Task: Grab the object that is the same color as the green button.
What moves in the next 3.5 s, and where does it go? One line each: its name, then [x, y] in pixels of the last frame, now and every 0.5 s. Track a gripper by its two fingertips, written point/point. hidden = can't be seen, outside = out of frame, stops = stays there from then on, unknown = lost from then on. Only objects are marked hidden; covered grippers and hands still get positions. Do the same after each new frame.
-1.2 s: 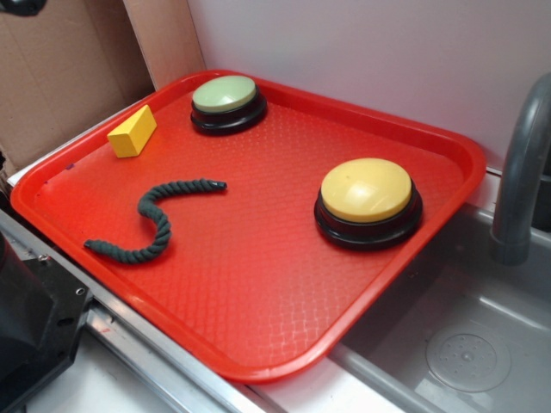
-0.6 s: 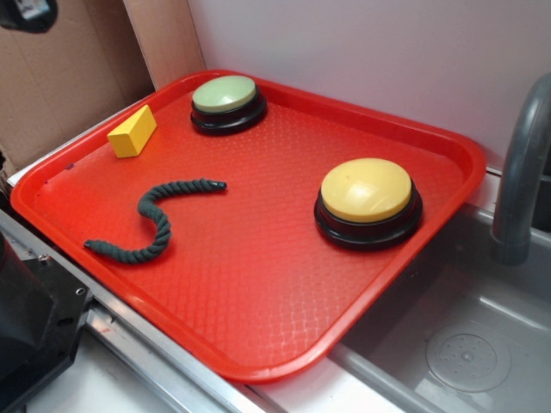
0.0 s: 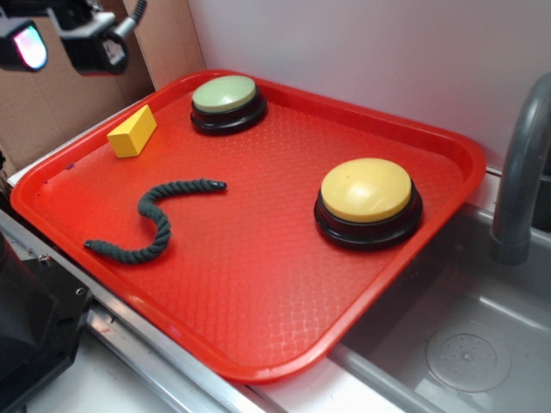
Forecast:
dark green rope: [155, 215] [155, 215] [155, 215] [155, 215] [158, 213] [154, 212] [143, 177] [133, 142]
robot's right gripper: [41, 70]/[105, 72] [90, 137]/[153, 135] [120, 182]/[179, 180] [136, 207]/[190, 204] [152, 205]/[179, 202] [157, 203]/[173, 201] [140, 160]/[156, 159] [129, 105]/[144, 106]

